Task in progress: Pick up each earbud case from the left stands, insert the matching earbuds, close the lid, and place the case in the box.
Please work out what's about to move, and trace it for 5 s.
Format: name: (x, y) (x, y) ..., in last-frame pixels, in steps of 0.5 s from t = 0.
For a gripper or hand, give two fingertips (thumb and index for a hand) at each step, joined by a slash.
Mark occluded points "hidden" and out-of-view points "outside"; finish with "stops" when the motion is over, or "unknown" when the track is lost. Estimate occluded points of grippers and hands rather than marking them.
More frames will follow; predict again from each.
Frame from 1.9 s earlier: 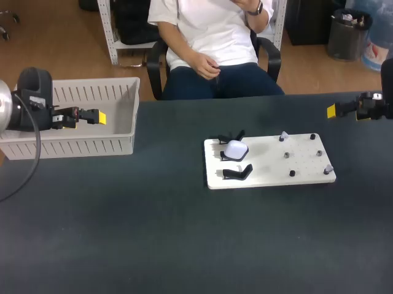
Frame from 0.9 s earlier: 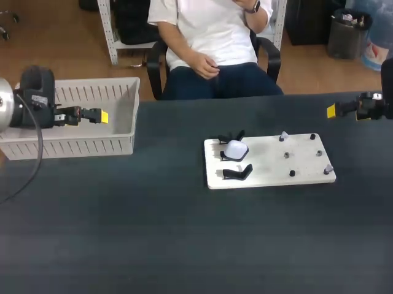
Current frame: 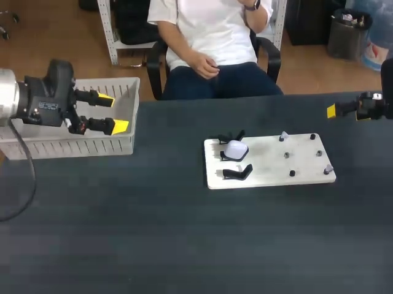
robot's left gripper: (112, 103)/(125, 124) (117, 101)/(120, 125) (129, 110)/(131, 136) (168, 118)/(171, 144) (202, 127)/(205, 152) (213, 132)/(217, 156) (220, 137)/(223, 161) (227, 140)/(231, 164) (232, 141)/(235, 162) (237, 144)/(239, 160) (238, 148)/(239, 159)

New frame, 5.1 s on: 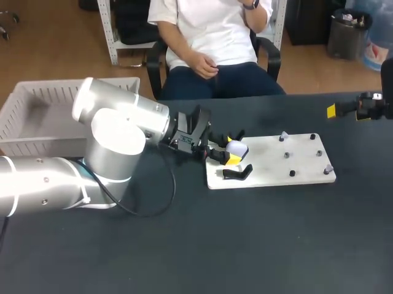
lavender earbud case: (236, 149) (236, 149) (234, 140) (228, 126) (246, 113) (258, 112) (263, 111) (263, 110) (254, 108) (250, 107) (250, 105)
robot's left gripper: (238, 148)/(239, 159) (239, 150)/(239, 156) (237, 142)/(237, 148) (231, 127)/(232, 134) (248, 114)/(249, 121) (262, 111)/(262, 119) (267, 110)/(267, 118) (267, 114)/(268, 122) (257, 110)/(257, 117) stops
robot's right gripper: (330, 115)/(357, 117) (330, 115)/(357, 117) (330, 115)/(357, 117) (330, 115)/(357, 117) (302, 120)/(328, 119) (280, 125)/(304, 123) (274, 120)/(298, 118) (275, 111)/(299, 110) (303, 113)/(328, 108) (325, 120)/(354, 115) (325, 121)/(355, 115)

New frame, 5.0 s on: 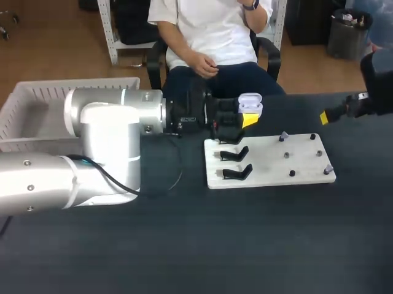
robot's right gripper: (325, 121)/(355, 115) (324, 123)/(354, 117) (325, 145)/(356, 135) (324, 162)/(357, 148) (321, 176)/(353, 156) (319, 178)/(345, 163) (325, 175)/(340, 167) (326, 174)/(338, 168) stops

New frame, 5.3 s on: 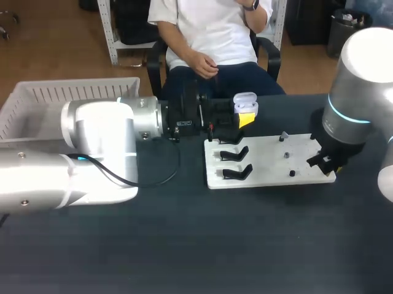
lavender earbud: hidden (337, 149) (324, 141) (308, 130) (298, 123) (292, 119) (285, 114) (271, 107) (256, 100) (251, 99) (250, 100)
robot's right gripper: (329, 173)/(334, 170) (333, 160)/(339, 158) (338, 139)/(345, 136) (311, 130)/(319, 130) (297, 120)/(304, 123) (301, 122)/(307, 125) (282, 116)/(288, 119) (261, 97)/(269, 98) (256, 99)/(263, 100) (251, 100)/(259, 101) (250, 103)/(257, 104)

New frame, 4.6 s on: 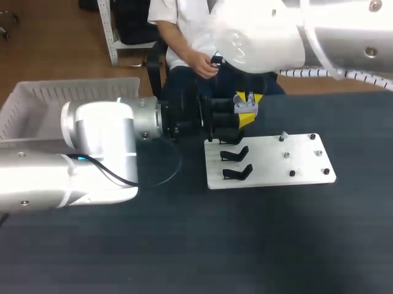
hand on the left: (216, 66)/(218, 70) (216, 66)/(218, 70) (217, 66)/(219, 70) (215, 64)/(218, 70) (214, 64)/(217, 70) (214, 64)/(217, 70) (214, 65)/(217, 70) (211, 57)/(214, 62) (201, 36)/(203, 41) outside outside
robot's right gripper: (251, 100)/(258, 101) (250, 103)/(257, 104) (252, 102)/(258, 103) (252, 103)/(259, 104) (251, 107)/(258, 109) (245, 106)/(264, 109) (230, 97)/(272, 100) (261, 96)/(304, 103) (276, 97)/(316, 108) (277, 104)/(316, 115) (280, 117)/(315, 131)

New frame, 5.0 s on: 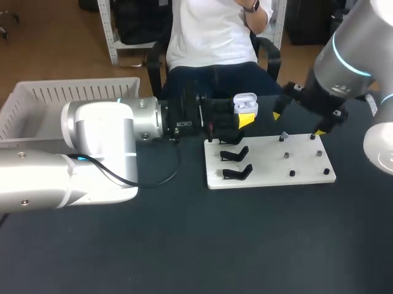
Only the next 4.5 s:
robot's right gripper: (280, 117)/(315, 131) (279, 124)/(312, 137) (273, 132)/(304, 144) (272, 134)/(299, 145) (276, 135)/(294, 143) (276, 135)/(291, 142) (278, 136)/(292, 142) (280, 137)/(291, 142) (281, 138)/(289, 142) (283, 138)/(288, 140)

